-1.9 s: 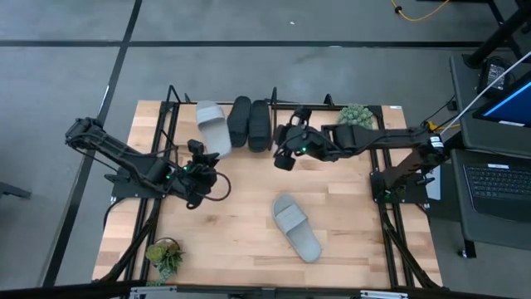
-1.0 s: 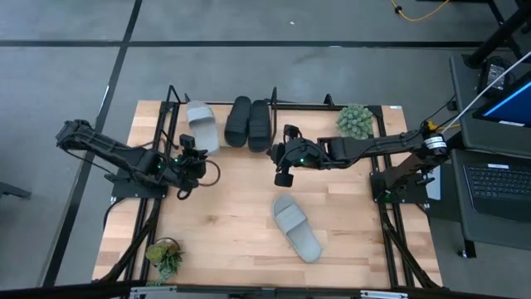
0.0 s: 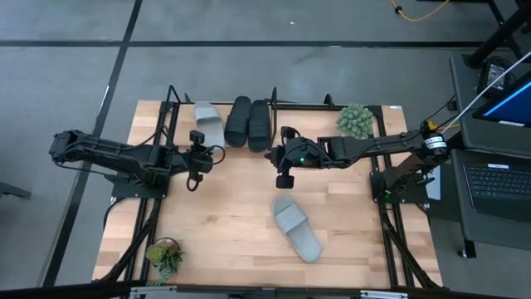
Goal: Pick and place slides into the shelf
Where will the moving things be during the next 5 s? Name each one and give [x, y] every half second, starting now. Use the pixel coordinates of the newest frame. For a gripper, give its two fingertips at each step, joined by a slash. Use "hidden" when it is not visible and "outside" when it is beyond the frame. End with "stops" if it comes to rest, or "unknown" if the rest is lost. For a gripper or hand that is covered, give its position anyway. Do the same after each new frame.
robot's left gripper: [213, 149]/[213, 151] [214, 149]/[214, 151] [215, 148]/[214, 151] [215, 147]/[215, 153] [215, 148]/[216, 155] [215, 144]/[216, 151] [220, 146]/[221, 153] [218, 156]/[218, 161] stops

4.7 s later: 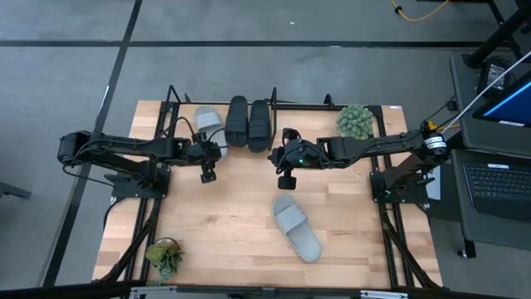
light gray slide sandal: [212, 133] [211, 131] [210, 130] [211, 127] [212, 124] [213, 121] stops
robot's left gripper: [217, 154]/[218, 159] [216, 154]/[217, 159] [216, 155]/[216, 156] [217, 151]/[217, 151] [212, 150]/[212, 150] [213, 148]/[213, 148] [211, 145]/[211, 145] [211, 144]/[211, 145] [214, 141]/[213, 145] [214, 139]/[212, 145] [213, 130]/[213, 134]

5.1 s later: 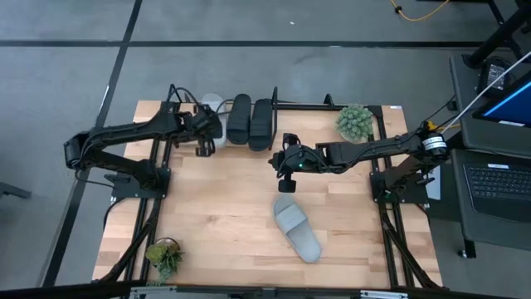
robot's left gripper: [213, 128]/[213, 130] [200, 119]/[200, 119] [213, 120]/[213, 121] [216, 115]/[216, 119] [215, 113]/[216, 118] [214, 111]/[214, 116] [216, 110]/[217, 115] [216, 112]/[217, 113] stops

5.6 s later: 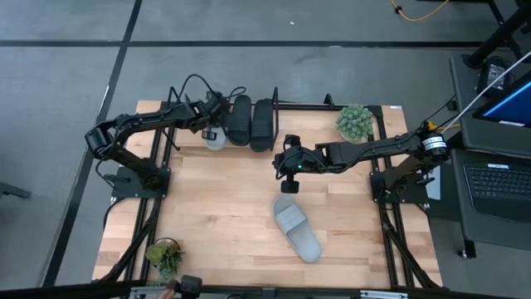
robot's left gripper: [219, 111]/[218, 115] [225, 109]/[225, 110] [231, 131]/[231, 131] [236, 175]/[236, 175] [243, 201]/[243, 201] [250, 210]/[250, 210] stops
robot's right gripper: [273, 164]/[273, 163] [273, 164]/[273, 163] [283, 162]/[283, 162] [297, 179]/[297, 179] [302, 210]/[302, 210] [307, 228]/[307, 228] [307, 221]/[306, 219] [304, 227]/[302, 218] [301, 221]/[299, 212] [298, 213]/[297, 212] [292, 208]/[292, 207]

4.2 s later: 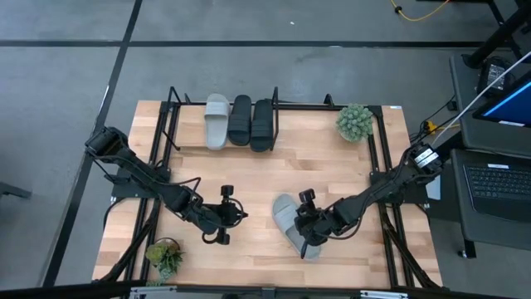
light gray slide sandal: [296, 227] [296, 224] [287, 212] [274, 179] [265, 156] [259, 152] [258, 152] [256, 148] [255, 145] stops
robot's left gripper: [248, 215]/[248, 215] [248, 215]/[248, 215] [250, 213]/[250, 213] [255, 217]/[255, 217] [255, 200]/[255, 200] [259, 193]/[259, 193] [255, 182]/[257, 190] [259, 181]/[261, 190] [265, 174]/[266, 183] [262, 172]/[263, 181] [262, 173]/[263, 179]
robot's right gripper: [299, 218]/[297, 210] [297, 212]/[297, 211] [289, 199]/[289, 198] [277, 167]/[277, 166] [272, 145]/[273, 144] [266, 138]/[266, 137] [265, 139]/[265, 138] [263, 131]/[263, 130] stops

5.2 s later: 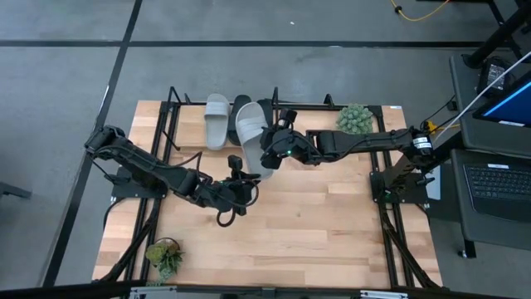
light gray slide sandal: [254, 140] [254, 139] [254, 137] [239, 137] [223, 138] [213, 133] [204, 131] [199, 129] [196, 126] [193, 124] [190, 123]
robot's left gripper: [260, 175]/[260, 178] [257, 175]/[257, 176] [255, 173]/[255, 173] [252, 172]/[252, 172] [233, 169]/[233, 169] [224, 166]/[224, 166] [214, 161]/[214, 161] [206, 155]/[206, 155] [204, 154]/[204, 155] [202, 148]/[202, 148] [199, 144]/[199, 144]
robot's right gripper: [262, 131]/[263, 130] [262, 133]/[263, 131] [268, 140]/[269, 135] [269, 157]/[271, 144] [283, 154]/[283, 154] [283, 166]/[283, 166] [286, 179]/[286, 179] stops

